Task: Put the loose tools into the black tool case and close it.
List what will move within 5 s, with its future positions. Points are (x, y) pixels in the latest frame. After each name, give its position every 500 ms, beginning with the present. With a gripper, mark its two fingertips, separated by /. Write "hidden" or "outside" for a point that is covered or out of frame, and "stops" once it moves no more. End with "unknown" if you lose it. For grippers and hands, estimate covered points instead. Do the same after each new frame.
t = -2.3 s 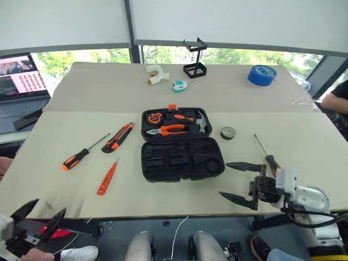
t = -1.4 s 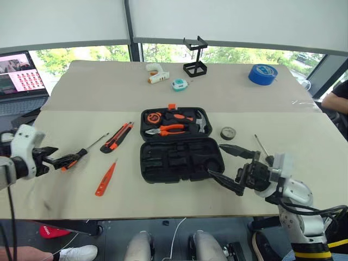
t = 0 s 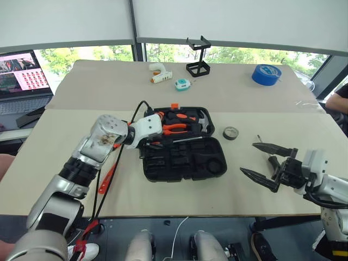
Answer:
black and orange screwdriver: (173, 142) (174, 144) (175, 146) (178, 146) stops
black and orange screwdriver: (277, 164) (277, 164) (277, 164) (277, 164) (277, 164) (277, 164) (277, 164) (277, 164) (277, 163) (279, 160) (280, 156)
left gripper: (161, 141)/(164, 147) (169, 141)/(169, 147) (177, 141)/(175, 146) (176, 142)/(176, 146) (178, 143)/(178, 148) (181, 145)/(180, 149) (181, 145)/(181, 150) (166, 150)/(168, 160) (115, 162)/(125, 187) (127, 162)/(136, 188) (139, 161)/(148, 189)
right gripper: (252, 144)/(240, 168) (249, 144)/(235, 168) (246, 145)/(233, 168) (245, 141)/(231, 163) (244, 142)/(229, 163) (243, 145)/(229, 166) (246, 146)/(232, 167) (265, 152)/(248, 172) (306, 180)/(287, 193) (301, 173)/(286, 182) (296, 166)/(284, 172)

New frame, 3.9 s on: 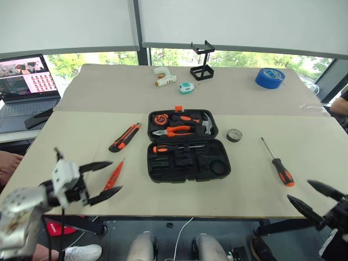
black and orange screwdriver: (277, 164) (278, 160) (280, 157) (263, 145) (206, 149) (193, 151) stops
left gripper: (113, 163)/(122, 187) (125, 162)/(134, 188) (137, 161)/(146, 189) (137, 160)/(147, 188) (118, 169)/(133, 192) (121, 171)/(137, 192) (122, 170)/(138, 191) (121, 167)/(138, 188) (120, 167)/(136, 187) (77, 171)/(99, 183) (68, 184)/(89, 187)
right gripper: (307, 181)/(287, 195) (302, 174)/(286, 185) (297, 167)/(285, 174) (276, 151)/(268, 157) (221, 145)/(219, 155) (208, 143)/(208, 154) (205, 140)/(210, 154) (190, 148)/(191, 152) (184, 151)/(186, 154) (202, 136)/(204, 147) (220, 142)/(217, 163)

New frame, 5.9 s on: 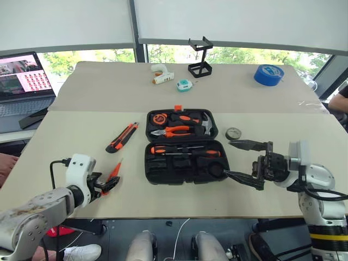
orange voltage tester pen: (113, 177) (111, 180) (156, 159) (175, 157) (172, 158) stops
left gripper: (105, 183)/(120, 177) (108, 179)/(114, 182) (151, 156)/(152, 163) (171, 154)/(171, 160) (168, 155)/(169, 161) (166, 156)/(168, 162) (168, 156)/(170, 162) (167, 156)/(170, 160) (177, 154)/(175, 157) stops
right gripper: (228, 142)/(223, 171) (228, 147)/(223, 175) (240, 154)/(233, 180) (239, 159)/(231, 184) (238, 157)/(230, 182) (237, 156)/(229, 181) (235, 155)/(227, 180) (233, 153)/(224, 178) stops

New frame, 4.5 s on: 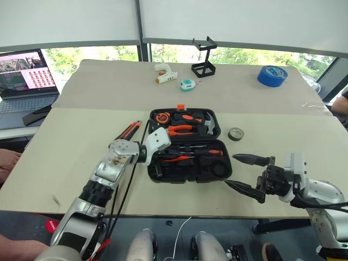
orange and black utility knife: (122, 137) (122, 137) (122, 137) (122, 137) (122, 137) (122, 137) (131, 142) (154, 155) (177, 167) (179, 169) (180, 171)
left gripper: (178, 154)/(177, 157) (176, 153)/(175, 157) (172, 151)/(170, 156) (142, 155)/(143, 160) (53, 183)/(76, 186) (98, 147)/(115, 151) (126, 137)/(139, 144) (148, 151)/(156, 159) (170, 164)/(173, 175) (173, 165)/(177, 176) (178, 165)/(181, 178)
right gripper: (232, 156)/(224, 180) (232, 156)/(224, 180) (233, 156)/(224, 180) (239, 155)/(230, 179) (249, 156)/(238, 178) (241, 143)/(230, 165) (240, 143)/(228, 165) (243, 151)/(233, 175) (246, 159)/(238, 185) (246, 160)/(237, 185) (244, 161)/(234, 186)

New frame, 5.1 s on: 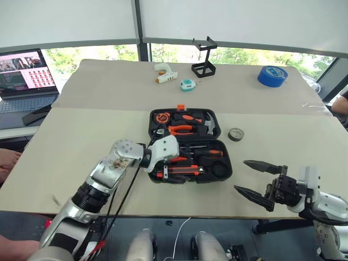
small black tape roll: (233, 134) (233, 134) (233, 134) (233, 134) (233, 134) (233, 134) (233, 134) (233, 134) (230, 137) (219, 161) (219, 168)
left gripper: (179, 164)/(182, 179) (165, 169)/(164, 172) (173, 169)/(172, 172) (176, 170)/(175, 172) (158, 162)/(161, 170) (128, 150)/(136, 167) (135, 142)/(145, 166) (149, 149)/(157, 174) (151, 158)/(158, 185) (153, 169)/(156, 199) (152, 166)/(157, 196)
right gripper: (243, 162)/(234, 186) (239, 164)/(230, 188) (239, 163)/(229, 187) (240, 161)/(229, 184) (254, 157)/(241, 177) (278, 152)/(260, 167) (255, 122)/(243, 139) (233, 127)/(227, 143) (228, 134)/(225, 144) (218, 161)/(216, 171) (215, 167)/(218, 179)

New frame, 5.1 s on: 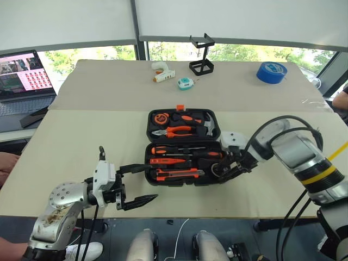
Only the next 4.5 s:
black and orange screwdriver: (178, 148) (178, 148) (176, 149) (174, 150) (172, 151) (175, 154) (176, 159) stops
black and orange screwdriver: (192, 153) (192, 153) (191, 155) (190, 157) (190, 158) (191, 161) (194, 166) stops
orange voltage tester pen: (169, 160) (169, 160) (167, 161) (164, 162) (162, 163) (164, 165) (165, 172) stops
orange and black utility knife: (177, 174) (177, 174) (175, 175) (172, 176) (170, 177) (172, 180) (175, 187) stops
small black tape roll: (219, 170) (219, 170) (217, 172) (214, 174) (213, 177) (215, 179) (219, 184) stops
black tool case: (186, 148) (186, 148) (184, 149) (182, 150) (180, 151) (183, 154) (184, 159) stops
left gripper: (152, 166)/(158, 195) (121, 141)/(129, 148) (129, 137)/(133, 140) (135, 136)/(137, 139) (141, 136)/(142, 139) (146, 144)/(147, 147) (146, 149)/(147, 152) (146, 132)/(147, 135) (150, 135)/(151, 138) (154, 136)/(154, 140)
right gripper: (214, 169)/(219, 181) (232, 135)/(230, 144) (226, 140)/(225, 145) (222, 147)/(222, 152) (218, 152)/(218, 156) (215, 148)/(215, 153) (219, 149)/(219, 153) (219, 132)/(220, 134) (215, 135)/(216, 139) (213, 138)/(213, 142)

